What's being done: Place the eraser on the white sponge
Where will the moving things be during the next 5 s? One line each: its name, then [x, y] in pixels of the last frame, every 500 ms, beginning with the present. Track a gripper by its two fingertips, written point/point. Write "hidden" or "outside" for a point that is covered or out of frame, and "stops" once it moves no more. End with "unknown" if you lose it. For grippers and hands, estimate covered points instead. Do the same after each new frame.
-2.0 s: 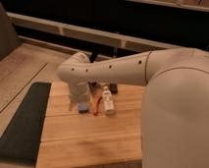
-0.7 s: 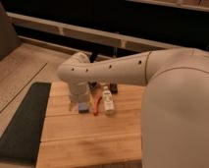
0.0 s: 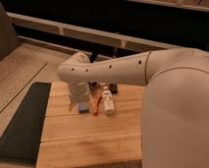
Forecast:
robot's right gripper: [73, 111]/[93, 108] [87, 99]/[106, 97] [106, 79]/[125, 80] [112, 79]/[131, 79] [120, 71]/[138, 72] [120, 76]/[137, 77] [121, 76]/[138, 77] [117, 81]/[133, 80] [113, 85]/[128, 83] [110, 84]/[124, 82] [109, 87]/[123, 84]

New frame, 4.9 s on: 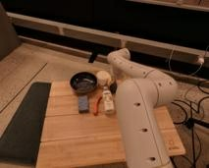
black eraser: [114, 87] hidden hidden [132, 80] [119, 72] [104, 74] [97, 80] [96, 81] [84, 92] [83, 99] [82, 101]
robot's right gripper: [109, 87]/[123, 84] [110, 90]/[122, 87] [115, 89]/[119, 88] [134, 79]/[135, 79] [120, 71]/[122, 71] [102, 73]/[103, 73] [97, 80]/[98, 80] [96, 81]/[97, 81] [82, 92]/[83, 91] [81, 99]/[82, 98] [80, 102]/[81, 101]

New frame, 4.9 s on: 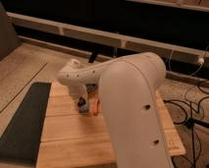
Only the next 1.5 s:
robot's right gripper: [80, 102]/[81, 101] [80, 101]/[81, 100] [82, 102]/[84, 101] [79, 105]/[90, 99]

